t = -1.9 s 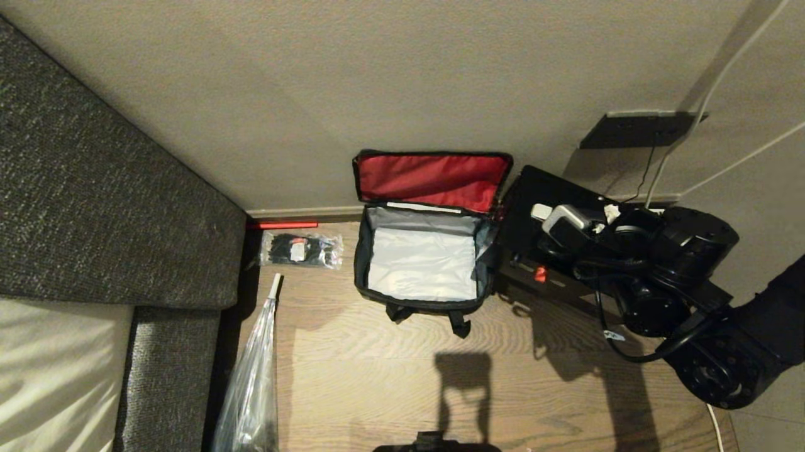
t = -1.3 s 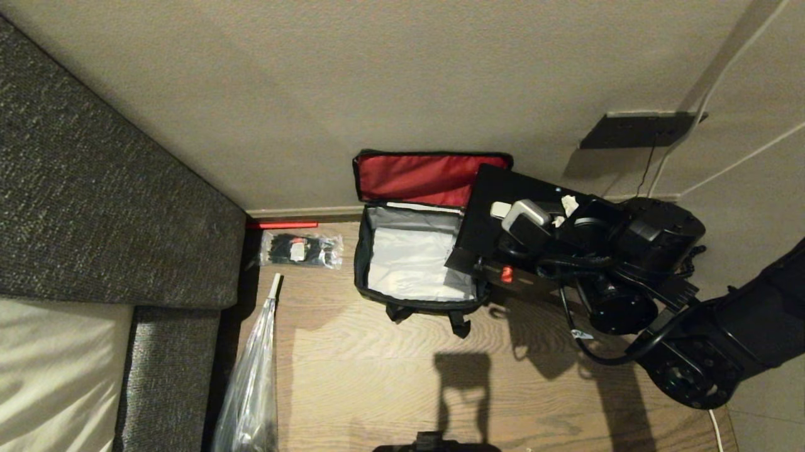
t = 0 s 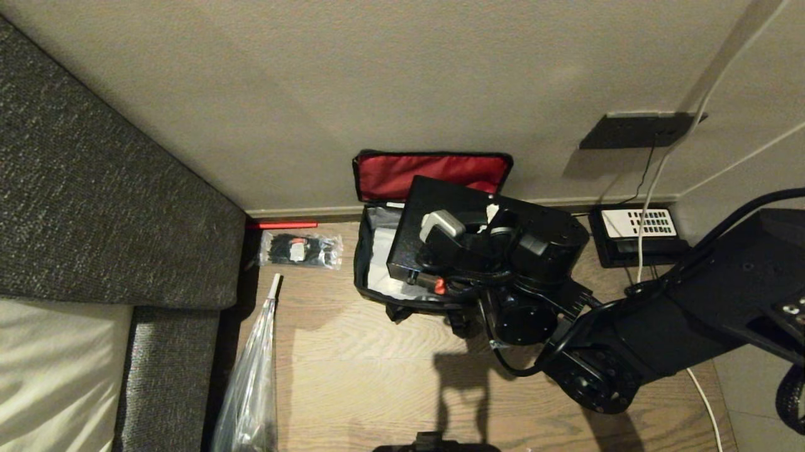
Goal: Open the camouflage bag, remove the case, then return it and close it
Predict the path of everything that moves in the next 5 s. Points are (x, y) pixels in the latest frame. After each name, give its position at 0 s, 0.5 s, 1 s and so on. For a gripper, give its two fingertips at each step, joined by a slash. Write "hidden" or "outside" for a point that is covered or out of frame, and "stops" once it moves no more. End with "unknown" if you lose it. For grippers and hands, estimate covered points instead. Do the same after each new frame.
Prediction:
black case with handle: (462, 240) (437, 240) (432, 238) (427, 238) (423, 240) (431, 241) (430, 245) (429, 250) (433, 255) (431, 263) (425, 270)
robot's right gripper: (483, 197)/(486, 192) (453, 197)/(456, 192) (439, 191)/(442, 187) (427, 188)/(430, 184) (420, 192)/(422, 187) (429, 190)/(432, 186) (429, 199)/(431, 195) (426, 207)/(428, 203) (430, 213)/(433, 209) (426, 228)/(428, 224) (422, 254)/(435, 233)

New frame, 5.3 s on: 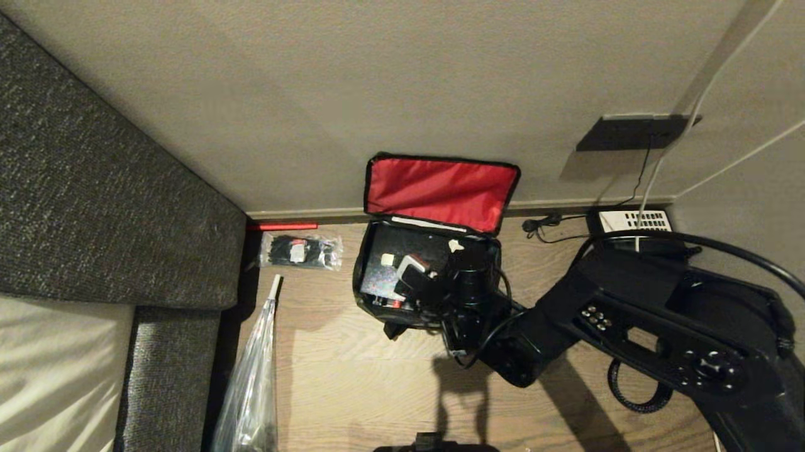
black case with handle: (424, 271) (424, 271) (424, 271) (424, 271) (424, 271) (424, 271) (424, 271) (424, 271) (424, 271) (424, 271) (425, 296)
camouflage bag with red lining: (433, 245) (433, 245) (433, 245) (433, 245) (433, 245) (433, 245) (433, 245) (433, 245) (433, 245) (433, 245) (434, 269)
robot's right gripper: (427, 263)/(444, 235) (487, 240)/(488, 239) (633, 283)/(635, 282) outside outside outside outside outside stops

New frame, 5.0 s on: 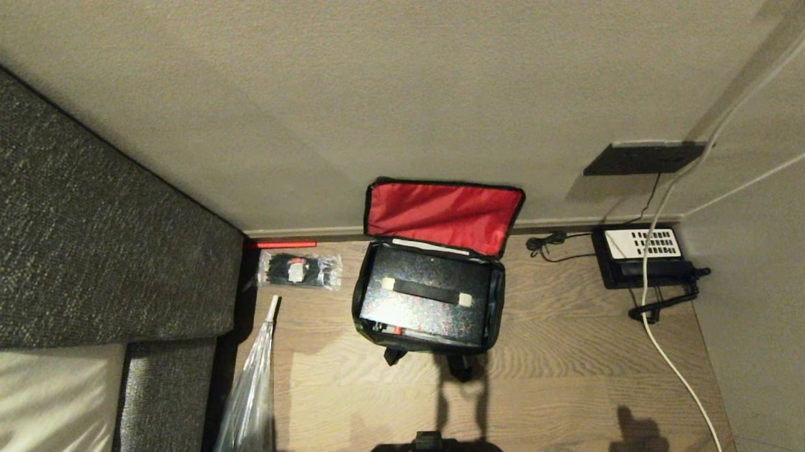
robot's right gripper: outside outside outside outside (705, 253)/(706, 254) (553, 229)/(559, 233) (510, 221)/(526, 232) (503, 208)/(523, 215) (502, 200)/(523, 204) (492, 206)/(513, 208) (494, 203)/(508, 204)

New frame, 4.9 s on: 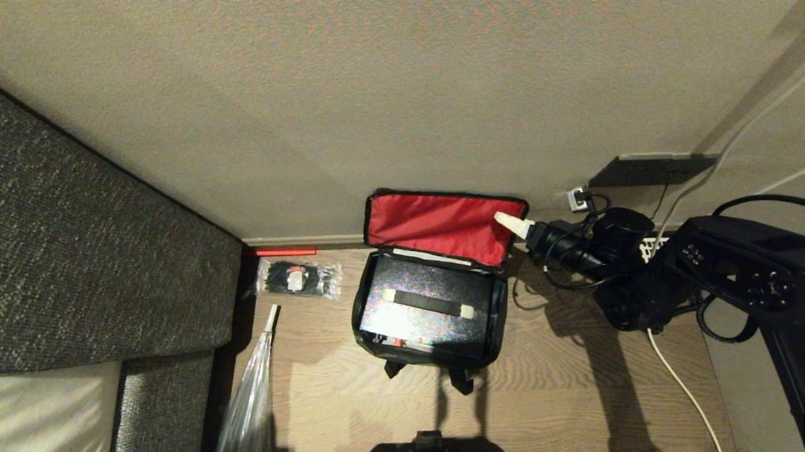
camouflage bag with red lining: (435, 281) (436, 281) (434, 296) (431, 306) stops
robot's right gripper: (491, 205)/(509, 206) (502, 208)/(502, 208) (503, 240)/(504, 240) (499, 267)/(506, 260) (498, 327)/(508, 305) (520, 342)/(530, 319) (584, 320)/(586, 318) (706, 371)/(707, 370) outside outside outside

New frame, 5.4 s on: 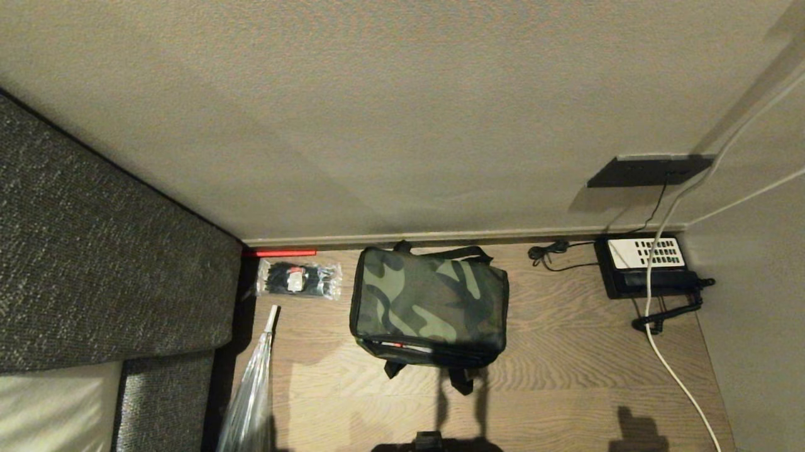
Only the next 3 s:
black case with handle: (425, 308) (425, 319) (425, 331) (426, 346) (426, 360) (427, 375) (427, 391)
camouflage bag with red lining: (429, 309) (428, 319) (428, 332) (428, 348) (428, 364) (428, 380) (428, 397)

